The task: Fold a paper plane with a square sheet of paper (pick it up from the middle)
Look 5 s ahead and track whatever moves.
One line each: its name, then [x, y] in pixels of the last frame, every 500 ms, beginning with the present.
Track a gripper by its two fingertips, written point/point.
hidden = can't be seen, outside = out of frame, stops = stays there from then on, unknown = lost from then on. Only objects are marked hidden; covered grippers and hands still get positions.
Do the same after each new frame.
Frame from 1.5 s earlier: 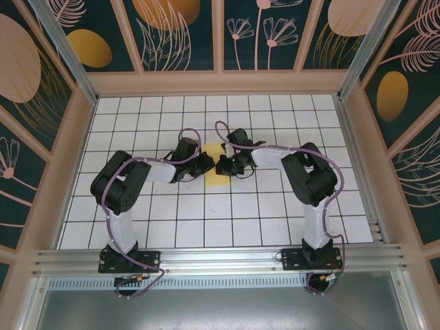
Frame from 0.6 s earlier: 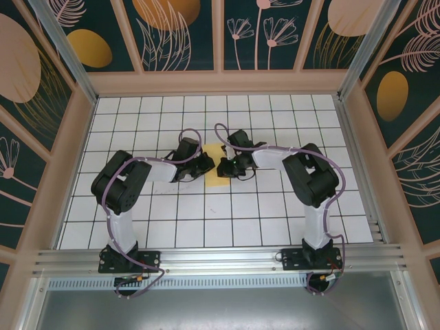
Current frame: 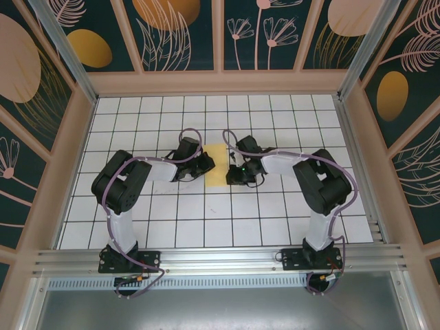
yellow paper sheet: [216, 164] [216, 164] [216, 164] [216, 164] [216, 164] [217, 164] [213, 158] [191, 144] [178, 139] [187, 144] [194, 147]
robot's left gripper: [212, 165]/[213, 165] [212, 161]/[214, 160] [208, 163]/[210, 162] [208, 166]/[211, 163] [210, 170]/[213, 166] [213, 166]/[216, 163] [214, 162]/[214, 161] [196, 135]/[196, 135] [181, 138]/[181, 138] [190, 149]/[193, 150] [205, 142]/[219, 142]
robot's right gripper: [229, 183]/[230, 183] [229, 172]/[232, 172] [222, 161]/[229, 162] [224, 163]/[227, 164] [227, 162]/[227, 162] [227, 161]/[228, 161] [228, 157]/[236, 159] [249, 138]/[265, 142] [265, 135]/[281, 141] [269, 134]/[284, 142] [265, 138]/[280, 146]

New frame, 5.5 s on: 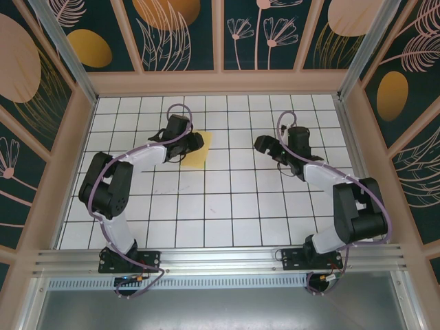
yellow paper sheet: [196, 149] [196, 150] [201, 154] [208, 160] [214, 164] [214, 164] [214, 166] stops
robot's left gripper: [194, 144]/[200, 141] [187, 152]/[192, 150] [189, 156]/[193, 153] [206, 170]/[209, 168] [206, 171]/[209, 168] [206, 171]/[209, 168] [206, 171]/[210, 167] [209, 160]/[215, 156] [210, 162]/[215, 159] [210, 162]/[215, 159] [207, 157]/[212, 154]
robot's right gripper: [257, 142]/[271, 149] [249, 144]/[263, 150] [245, 145]/[259, 151] [233, 157]/[245, 163] [223, 176]/[230, 181] [221, 179]/[228, 183] [225, 182]/[225, 182] [230, 186]/[230, 186] [228, 184]/[228, 184] [220, 173]/[221, 173] [220, 172]/[220, 173]

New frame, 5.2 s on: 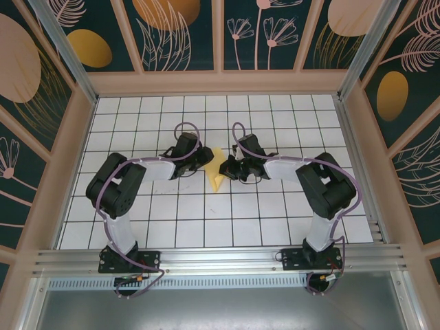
robot's right gripper: [220, 173]/[220, 173] [218, 170]/[218, 171] [217, 171]/[217, 171] [216, 170]/[216, 170] [215, 172]/[216, 172] [215, 173]/[216, 173] [215, 173]/[215, 173] [214, 173]/[215, 173] [214, 173]/[215, 173] [214, 173]/[214, 173] [210, 171]/[214, 173]

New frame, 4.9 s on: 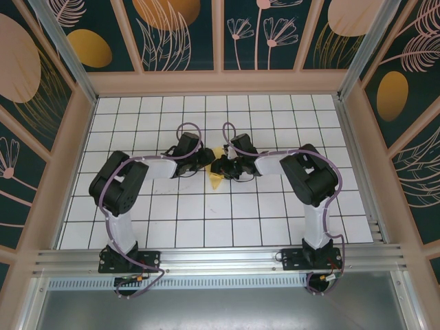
robot's left gripper: [206, 160]/[212, 156] [189, 157]/[194, 153] [200, 165]/[202, 163] [209, 171]/[209, 171] stops
robot's right gripper: [211, 172]/[214, 173] [213, 172]/[214, 173] [214, 173]/[214, 173] [214, 172]/[214, 172] [214, 172]/[214, 172] [213, 173]/[213, 173] [214, 178]/[214, 178] [212, 182]/[212, 182] [213, 184]/[213, 184] stops

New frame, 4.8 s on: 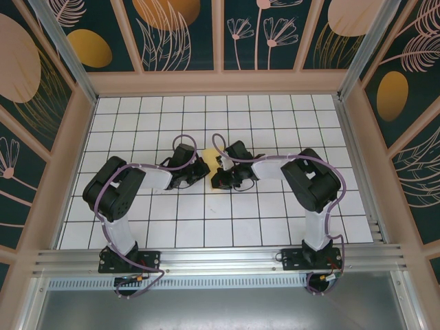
robot's left gripper: [208, 171]/[208, 171] [208, 171]/[208, 170] [208, 170]/[208, 170] [208, 170]/[208, 170] [208, 170]/[208, 170] [208, 170]/[208, 170] [208, 170]/[208, 170] [208, 165]/[209, 164] [212, 181]/[212, 181] [214, 186]/[214, 186] [214, 186]/[214, 186]
robot's right gripper: [212, 187]/[212, 187] [212, 188]/[213, 188] [214, 190]/[215, 190] [209, 188]/[210, 188] [211, 191]/[211, 191] [214, 176]/[215, 176] stops

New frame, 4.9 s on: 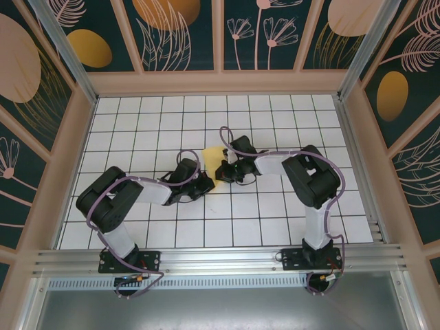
yellow paper sheet: [214, 165] [214, 164] [214, 164] [214, 164] [217, 164] [221, 164] [227, 166] [233, 169] stops
robot's left gripper: [214, 186]/[214, 186] [213, 185]/[213, 185] [213, 184]/[213, 184] [212, 185]/[212, 185] [209, 176]/[212, 175] [201, 170]/[207, 167] [203, 170]/[211, 167] [218, 172]/[221, 171] [222, 169]/[225, 168] stops
robot's right gripper: [216, 179]/[216, 179] [219, 171]/[219, 171] [221, 165]/[221, 165] [229, 155]/[230, 155] [227, 150]/[230, 151] [217, 148]/[220, 149] [242, 157]/[248, 159] [241, 153]/[246, 155] [244, 165]/[254, 170] [240, 167]/[248, 174] [235, 171]/[244, 178]

